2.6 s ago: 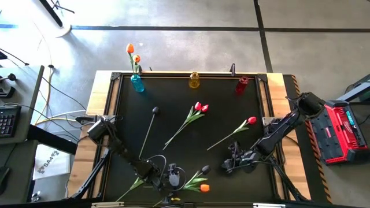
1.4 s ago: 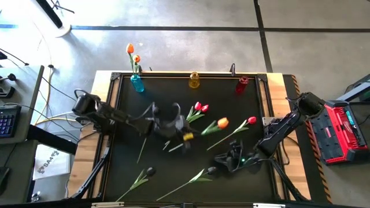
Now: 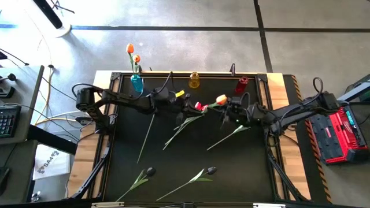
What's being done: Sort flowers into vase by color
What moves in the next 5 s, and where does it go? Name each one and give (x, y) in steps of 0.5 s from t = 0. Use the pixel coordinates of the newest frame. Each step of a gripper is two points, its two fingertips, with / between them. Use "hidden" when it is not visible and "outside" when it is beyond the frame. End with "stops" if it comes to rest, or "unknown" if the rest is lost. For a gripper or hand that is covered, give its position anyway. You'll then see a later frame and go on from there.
orange tulip: (201, 113) (202, 120) (201, 126) (199, 127) (197, 129) (198, 130) (197, 129) (198, 126) (186, 104) (154, 75) (121, 61)
left gripper: (202, 114)/(201, 112) (202, 121)/(201, 119) (200, 129)/(200, 126) (198, 130)/(199, 128) (197, 133)/(197, 130) (197, 135)/(197, 132) (196, 135)/(197, 132) (195, 131)/(196, 129) (186, 109)/(186, 106) (156, 80)/(155, 78) (126, 64)/(123, 63)
right gripper: (213, 110)/(213, 106) (207, 116)/(207, 112) (206, 120)/(206, 114) (204, 123)/(204, 116) (202, 124)/(202, 118) (202, 125)/(202, 119) (202, 124)/(202, 119) (201, 121)/(202, 116) (201, 118)/(201, 114) (203, 118)/(203, 114) (203, 117)/(204, 113)

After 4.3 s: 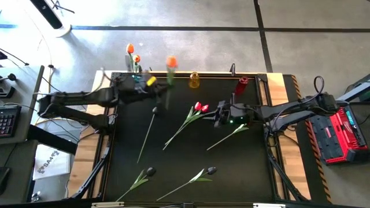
orange tulip: (170, 81) (129, 65) (122, 60) (126, 58) (130, 63) (134, 69) (137, 72) stops
left gripper: (172, 88)/(171, 86) (134, 69)/(132, 67) (125, 61)/(123, 60) (129, 60)/(127, 59) (135, 65)/(133, 63) (139, 70)/(136, 68) (142, 77)/(135, 70) (143, 84)/(136, 76) (149, 101)/(147, 94) (159, 115)/(159, 109) (164, 117)/(163, 111)
right gripper: (202, 118)/(203, 114) (203, 117)/(204, 113) (203, 115)/(204, 111) (203, 114)/(203, 110) (203, 114)/(203, 110) (203, 115)/(203, 111) (203, 118)/(204, 114) (207, 122)/(208, 118) (217, 125)/(218, 120) (229, 127)/(228, 121) (234, 126)/(232, 121)

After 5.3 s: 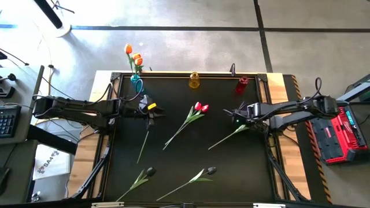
red tulip: (234, 133) (230, 133) (224, 131) (224, 131) (224, 131) (227, 126) (227, 97) (231, 77) (237, 60) (251, 55) (250, 59)
left gripper: (165, 116)/(164, 110) (165, 113)/(164, 107) (166, 112)/(165, 106) (166, 111)/(165, 105) (166, 110)/(165, 105) (166, 110)/(165, 105) (166, 111)/(165, 106) (162, 107)/(161, 102) (158, 99)/(157, 95) stops
right gripper: (235, 126)/(233, 121) (236, 127)/(234, 123) (233, 122)/(231, 120) (233, 121)/(231, 119) (232, 121)/(230, 119) (229, 116)/(227, 114) (226, 96)/(225, 93) (231, 76)/(230, 73) (237, 61)/(238, 58) (251, 55)/(252, 52) (250, 59)/(251, 56)

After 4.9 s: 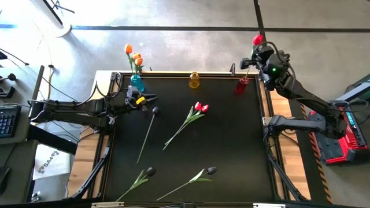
red tulip: (250, 58) (250, 63) (249, 68) (249, 72) (246, 74) (244, 74) stops
left gripper: (158, 98)/(156, 94) (159, 103)/(157, 99) (159, 108)/(158, 104) (160, 113)/(159, 109) (161, 119)/(159, 115) (164, 125)/(162, 121) (172, 131)/(170, 127) (181, 133)/(177, 128) (183, 130)/(180, 127) (184, 129)/(182, 127) (186, 122)/(184, 120)
right gripper: (250, 58)/(251, 55) (250, 62)/(251, 59) (249, 67)/(250, 64) (249, 71)/(249, 68) (245, 76)/(246, 71) (242, 84)/(242, 78) (236, 102)/(235, 98) (228, 119)/(227, 116) (223, 133)/(222, 129) (220, 141)/(219, 135) (215, 141)/(216, 134)

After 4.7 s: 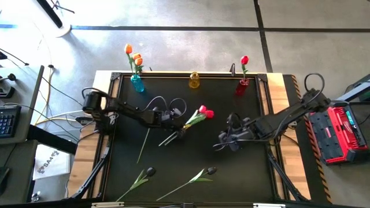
red tulip: (188, 126) (189, 115) (191, 108) (195, 108) (198, 107) (206, 104) (222, 96) (253, 73) (262, 66) (262, 65) (259, 67)
left gripper: (184, 129)/(183, 127) (187, 118)/(186, 116) (190, 111)/(189, 109) (194, 112)/(193, 110) (195, 112)/(195, 110) (195, 117)/(195, 113) (193, 122)/(193, 117) (190, 127)/(189, 122) (189, 124)/(188, 118) (189, 118)/(187, 113) (189, 115)/(187, 110)
right gripper: (219, 143)/(218, 136) (213, 139)/(214, 133) (207, 132)/(210, 124) (204, 117)/(205, 109) (200, 108)/(201, 104) (209, 103)/(209, 100) (225, 94)/(225, 91) (253, 75)/(253, 72) (260, 69)/(260, 67) stops

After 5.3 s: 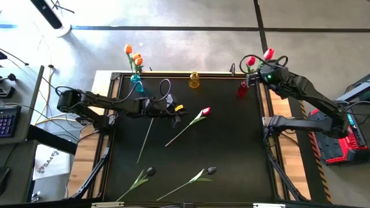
red tulip: (189, 125) (189, 125) (189, 125) (191, 123) (194, 119) (197, 116) (205, 112) (207, 114) (208, 116) (224, 101) (241, 87)
left gripper: (189, 114)/(187, 109) (188, 117)/(186, 112) (191, 124)/(187, 120) (193, 123)/(190, 119) (195, 120)/(193, 117) (197, 117)/(196, 114) (206, 113)/(205, 111) (206, 117)/(206, 115) (208, 119)/(207, 116) stops
right gripper: (257, 70)/(257, 68) (252, 75)/(252, 71) (250, 81)/(251, 73) (244, 93)/(245, 85) (236, 107)/(238, 99) (229, 120)/(230, 113) (218, 122)/(223, 117) (209, 116)/(213, 110) (209, 116)/(211, 113) (225, 103)/(226, 99) (240, 89)/(241, 86)

